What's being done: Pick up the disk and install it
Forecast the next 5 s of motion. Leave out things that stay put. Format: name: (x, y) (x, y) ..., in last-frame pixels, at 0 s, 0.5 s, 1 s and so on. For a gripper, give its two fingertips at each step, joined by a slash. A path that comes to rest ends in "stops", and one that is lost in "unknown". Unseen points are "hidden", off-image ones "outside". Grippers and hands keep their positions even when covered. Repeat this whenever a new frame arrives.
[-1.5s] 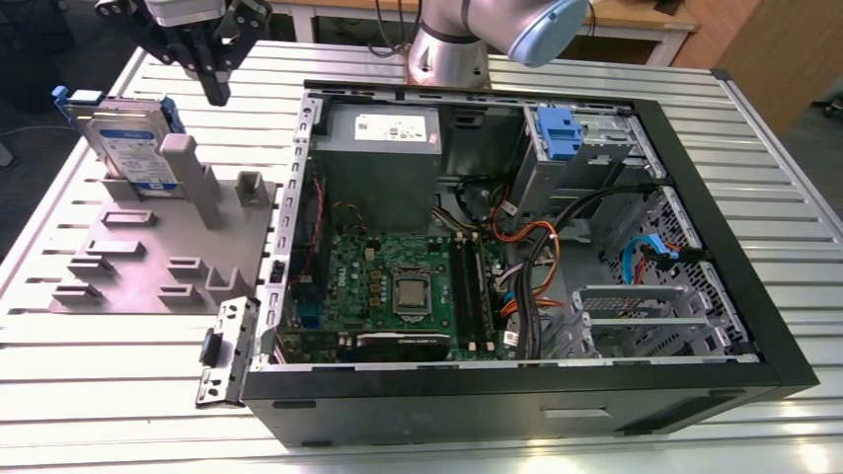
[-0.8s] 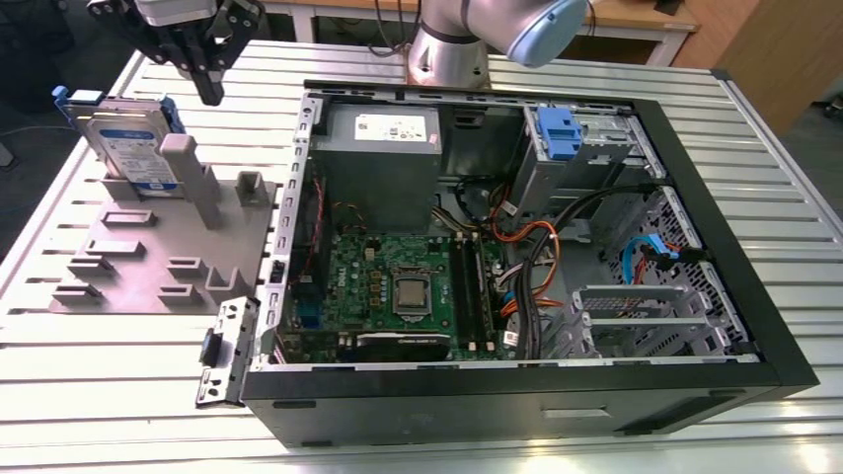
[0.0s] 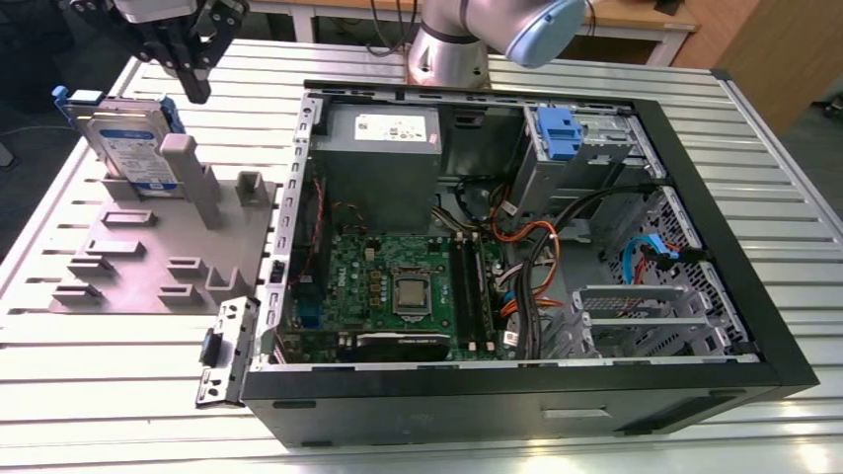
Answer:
gripper: (201, 96)/(200, 96) (198, 94)/(198, 94) (198, 94)/(197, 94) (195, 94)/(194, 94) (190, 94)/(189, 93) (187, 93)/(186, 93) (186, 93)/(185, 93) (186, 93)/(185, 93) (183, 91)/(183, 91) (179, 85)/(178, 85) (163, 83)/(162, 83)

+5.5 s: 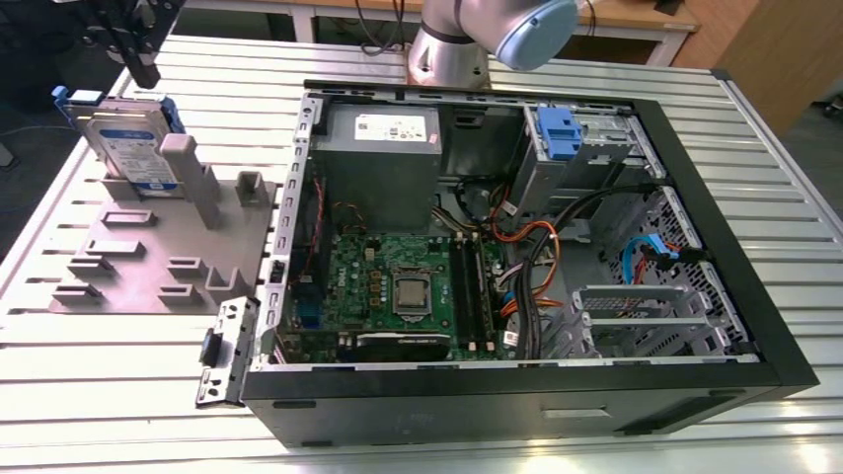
gripper: (149, 82)/(148, 82) (144, 81)/(143, 81) (144, 81)/(143, 81) (144, 81)/(143, 81) (141, 82)/(140, 81) (140, 82)/(139, 82) (140, 83)/(139, 83) (139, 83)/(138, 83) (136, 83)/(135, 83) (131, 83)/(130, 83) (128, 83)/(127, 83)

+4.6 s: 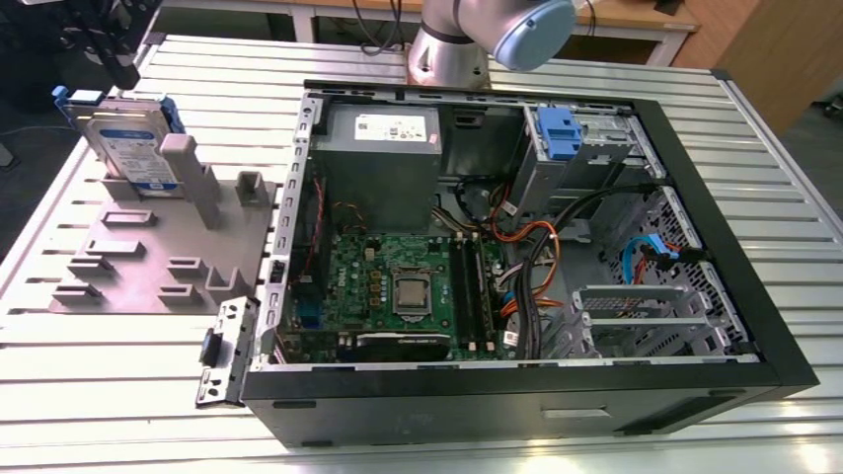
gripper: (130, 83)/(129, 83) (128, 83)/(127, 83) (128, 83)/(127, 83) (127, 83)/(126, 83) (122, 83)/(122, 83) (111, 82)/(110, 82) (100, 81)/(100, 80) stops

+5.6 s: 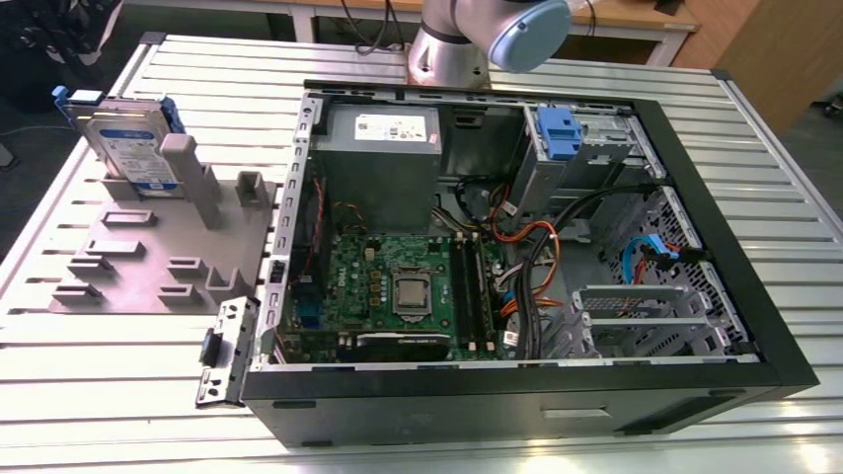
gripper: (96, 81)/(95, 81) (94, 81)/(93, 81) (93, 81)/(92, 81) (93, 81)/(92, 81) (94, 80)/(93, 80) (81, 79)/(81, 79) (64, 79)/(64, 79) stops

